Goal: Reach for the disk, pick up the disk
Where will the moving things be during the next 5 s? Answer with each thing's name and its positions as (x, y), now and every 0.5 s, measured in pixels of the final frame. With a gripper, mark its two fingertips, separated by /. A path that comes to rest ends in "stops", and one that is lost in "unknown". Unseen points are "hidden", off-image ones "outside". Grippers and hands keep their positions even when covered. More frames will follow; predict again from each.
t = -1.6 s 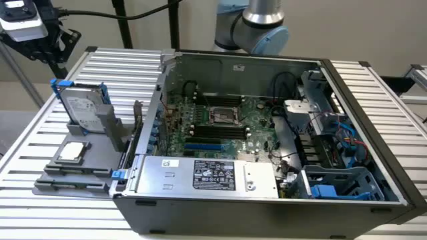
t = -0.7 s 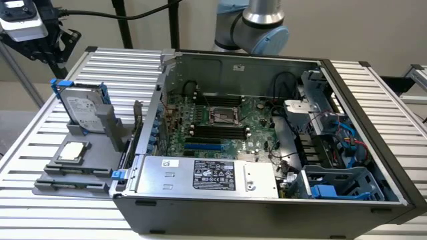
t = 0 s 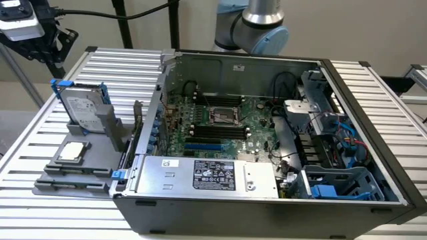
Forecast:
black two-finger gripper: (58, 77)/(62, 77) (56, 73)/(60, 73) (55, 71)/(59, 70) stops

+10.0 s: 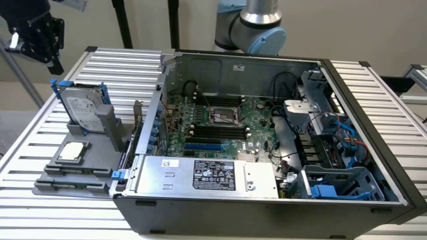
black two-finger gripper: (57, 74)/(60, 71) (59, 75)/(61, 72) (59, 76)/(62, 72) (57, 78)/(63, 71) (55, 79)/(65, 69) (55, 82)/(67, 70) (56, 85)/(68, 72) (58, 89)/(70, 75) (60, 92)/(72, 78) (62, 95)/(73, 81) (63, 98)/(74, 84)

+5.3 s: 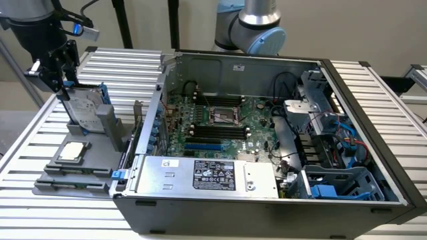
black two-finger gripper: (64, 100)/(75, 85) (65, 102)/(75, 87) (66, 103)/(75, 88) (66, 103)/(75, 88) (66, 103)/(75, 88) (66, 103)/(75, 88) (67, 102)/(74, 91) (68, 101)/(72, 93) stops

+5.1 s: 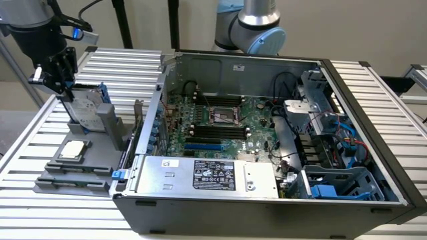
hard disk in blue caddy: (87, 108) (87, 108) (87, 108) (87, 108) (86, 107) (86, 107) (86, 106) (85, 105) (85, 100) (84, 93) (84, 85)
black two-finger gripper: (67, 101)/(71, 94) (67, 102)/(71, 94) (67, 102)/(71, 95) (67, 102)/(71, 95) (67, 101)/(71, 94) (66, 100)/(70, 92) (65, 99)/(69, 91) (65, 98)/(69, 90) (63, 91)/(67, 84) (61, 83)/(65, 76) (59, 75)/(63, 67)

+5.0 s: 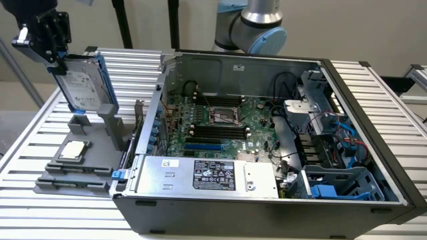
hard disk in blue caddy: (84, 85) (86, 76) (89, 67) (94, 58) (98, 48) (104, 40) (115, 34) (126, 29) (137, 23) (150, 24) (158, 25)
black two-finger gripper: (59, 75)/(63, 67) (61, 65)/(65, 58) (63, 55)/(67, 48) (68, 44)/(72, 37) (73, 33)/(76, 27) (77, 25)/(80, 18) outside outside outside outside outside

